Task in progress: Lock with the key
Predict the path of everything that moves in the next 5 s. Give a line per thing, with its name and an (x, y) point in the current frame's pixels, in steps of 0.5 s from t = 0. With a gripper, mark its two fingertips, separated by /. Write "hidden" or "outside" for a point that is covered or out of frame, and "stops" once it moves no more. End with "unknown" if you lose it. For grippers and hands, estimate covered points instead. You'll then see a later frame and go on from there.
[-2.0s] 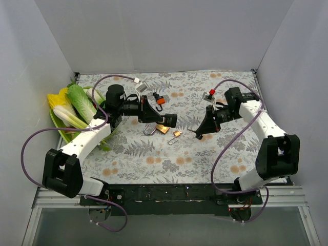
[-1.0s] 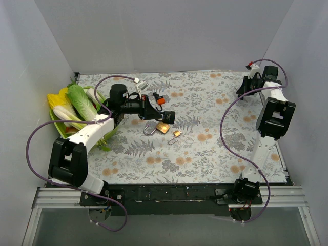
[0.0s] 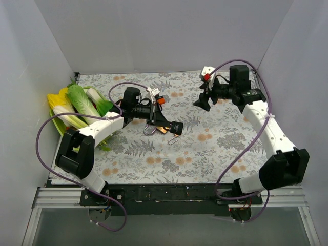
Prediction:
black padlock: (175, 128) (179, 128) (180, 129) (180, 128) (199, 112) (219, 102) (228, 99) stops
robot's left gripper: (170, 125)/(171, 125) (175, 126)/(176, 126) (178, 128)/(178, 128) (178, 127)/(179, 127) (161, 113)/(170, 109) (151, 104)/(163, 102) (150, 107)/(163, 106) (145, 107)/(158, 104) (135, 104)/(147, 99) (130, 102)/(142, 96) (128, 104)/(140, 98)
robot's right gripper: (194, 103)/(201, 88) (187, 121)/(191, 104) (180, 138)/(182, 121) (180, 134)/(181, 123) (193, 123)/(198, 115) (219, 104)/(227, 103) (224, 100)/(232, 99) (218, 91)/(230, 89) (167, 93)/(178, 85) (157, 107)/(168, 99) (157, 103)/(166, 97)

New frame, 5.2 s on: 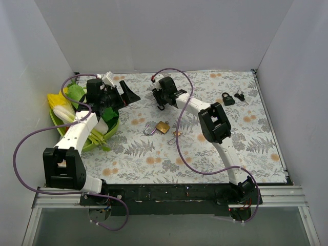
orange padlock: (160, 103) (164, 95) (177, 85) hidden hidden hidden hidden (182, 120) stops
small black-headed keys: (155, 93) (161, 89) (176, 75) hidden hidden hidden hidden (193, 126) hidden hidden (198, 126)
robot's left gripper: (128, 104)/(140, 98) (131, 103)/(142, 100) (157, 99)/(171, 106) (169, 99)/(184, 104) (175, 97)/(177, 97) (175, 102)/(177, 103) (170, 108)/(171, 109) (177, 120)/(177, 121) (178, 119)/(178, 120) (172, 120)/(173, 124) (173, 121)/(173, 122)
robot's right gripper: (160, 101)/(164, 98) (162, 94)/(168, 91) (176, 80)/(182, 82) (177, 89)/(183, 92) (175, 91)/(181, 94) (175, 86)/(186, 93) (195, 98)/(202, 91) (187, 127)/(186, 109) (183, 122)/(182, 119) stops

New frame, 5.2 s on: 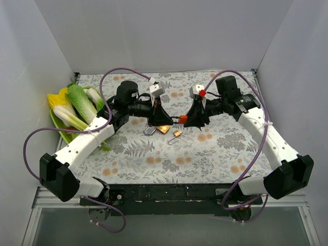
orange padlock: (181, 119) (180, 121) (180, 123) (179, 124) (178, 122) (177, 120) (174, 117) (168, 111) (168, 111) (172, 116) (179, 127)
small black-headed keys: (198, 126) hidden hidden hidden hidden (187, 125) (197, 123) (232, 115) (243, 116) (249, 116) (249, 116)
robot's left gripper: (174, 122)/(174, 123) (174, 125)/(174, 126) (175, 127)/(175, 128) (176, 126)/(176, 127) (170, 122)/(171, 123) (171, 122)/(171, 123) (169, 119)/(169, 119) (163, 113)/(163, 113) (163, 112)/(164, 113) (166, 115)/(166, 116) (174, 128)/(175, 128)
robot's right gripper: (182, 125)/(182, 120) (182, 127)/(181, 123) (180, 130)/(180, 126) (179, 130)/(179, 126) (189, 120)/(188, 108) (187, 120)/(187, 116) (191, 120)/(191, 120) (240, 114)/(240, 114) (252, 114)/(252, 114) (245, 116)/(256, 114) (202, 114)/(209, 99)

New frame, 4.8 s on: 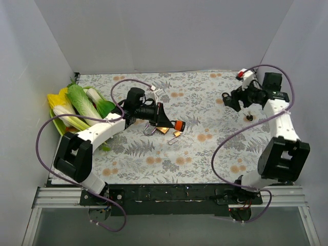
orange padlock: (177, 125) (180, 130) (183, 131) hidden hidden hidden hidden (235, 116) stops
robot's left gripper: (173, 126)/(173, 126) (176, 131)/(177, 130) (180, 132)/(180, 132) (177, 132)/(182, 131) (161, 119)/(172, 121) (154, 118)/(168, 121) (150, 120)/(164, 124) (148, 124)/(161, 128) (151, 131)/(165, 138) (154, 126)/(168, 134) (157, 126)/(167, 132)
robot's right gripper: (228, 105)/(239, 96) (188, 135)/(191, 117) (183, 141)/(185, 126) (185, 137)/(187, 127) (221, 126)/(228, 122) (231, 123)/(238, 122) (231, 119)/(239, 118) (228, 114)/(241, 113) (227, 101)/(241, 98) stops

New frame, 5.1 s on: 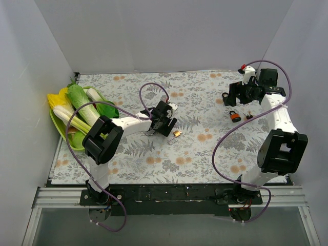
large brass padlock: (158, 128) (157, 129) (164, 130) (172, 130) (173, 130) (178, 133) (179, 131) (179, 128) (175, 121) (175, 118) (176, 117)
robot's left gripper: (157, 126)/(167, 132) (156, 128)/(166, 134) (162, 125)/(169, 132) (169, 128)/(174, 136) (173, 125)/(175, 138) (176, 127)/(177, 141) (176, 125)/(177, 140) (171, 122)/(175, 140) (151, 107)/(159, 123) (160, 116)/(161, 127) (159, 109)/(163, 122)
robot's right gripper: (226, 101)/(239, 97) (225, 100)/(239, 94) (216, 116)/(224, 101) (197, 132)/(198, 114) (189, 131)/(189, 127) (182, 135)/(182, 135) (177, 133)/(178, 133) (176, 133)/(177, 134) (180, 123)/(180, 122) (179, 121)/(179, 120) (182, 119)/(182, 117)

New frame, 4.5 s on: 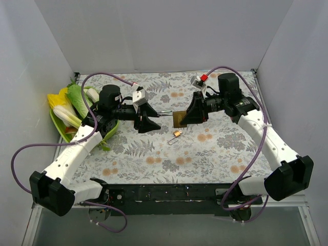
robot's left gripper: (160, 116)/(161, 127) (159, 109)/(163, 122) (167, 114)/(168, 124) (172, 123)/(172, 125) (172, 124)/(172, 126) (170, 123)/(171, 125) (159, 123)/(160, 129) (164, 128)/(164, 129) (164, 126)/(165, 132) (165, 130)/(166, 135) (167, 131)/(167, 132)

